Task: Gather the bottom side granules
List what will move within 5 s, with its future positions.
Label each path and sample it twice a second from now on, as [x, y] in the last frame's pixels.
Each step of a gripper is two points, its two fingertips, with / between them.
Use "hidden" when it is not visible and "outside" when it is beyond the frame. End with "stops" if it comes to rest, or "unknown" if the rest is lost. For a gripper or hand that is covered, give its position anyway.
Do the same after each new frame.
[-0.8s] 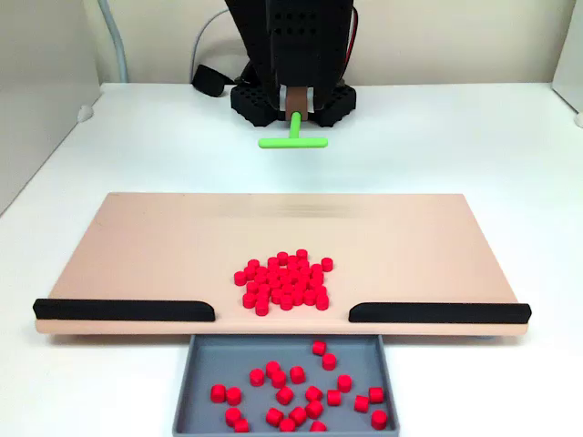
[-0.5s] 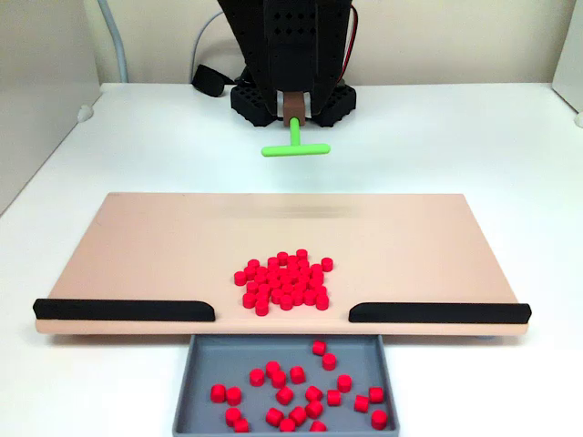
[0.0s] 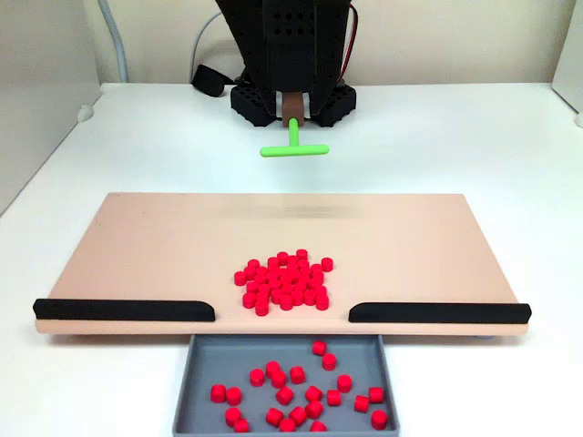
green T-shaped pusher with brown handle: [293, 127] [293, 127] [294, 129] [294, 131] [296, 141] [300, 178] [299, 204] [304, 218] [306, 226] [308, 234] [307, 239]
black robot gripper: [279, 110]/[307, 110] [279, 110]/[306, 111] [279, 112]/[306, 112] [279, 113]/[307, 114] [281, 122]/[309, 122] [288, 158]/[315, 159] [288, 184]/[315, 186] [293, 198]/[319, 199] [293, 205]/[321, 206] [293, 212]/[321, 213] [292, 218]/[321, 218]

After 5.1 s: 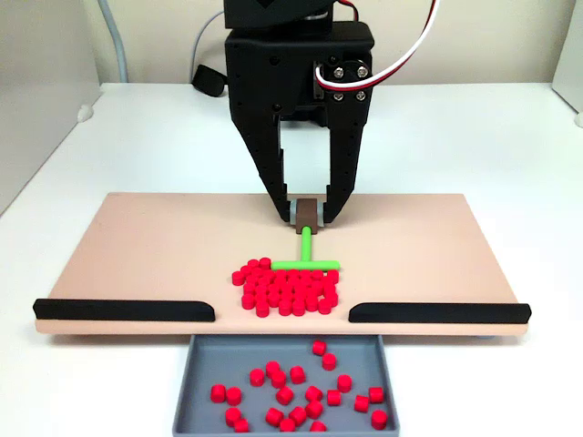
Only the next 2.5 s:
green T-shaped pusher with brown handle: [306, 238] [316, 168] [294, 137] stops
black robot gripper: [292, 217]/[321, 218] [302, 148]/[330, 149] [281, 120]/[309, 121] stops

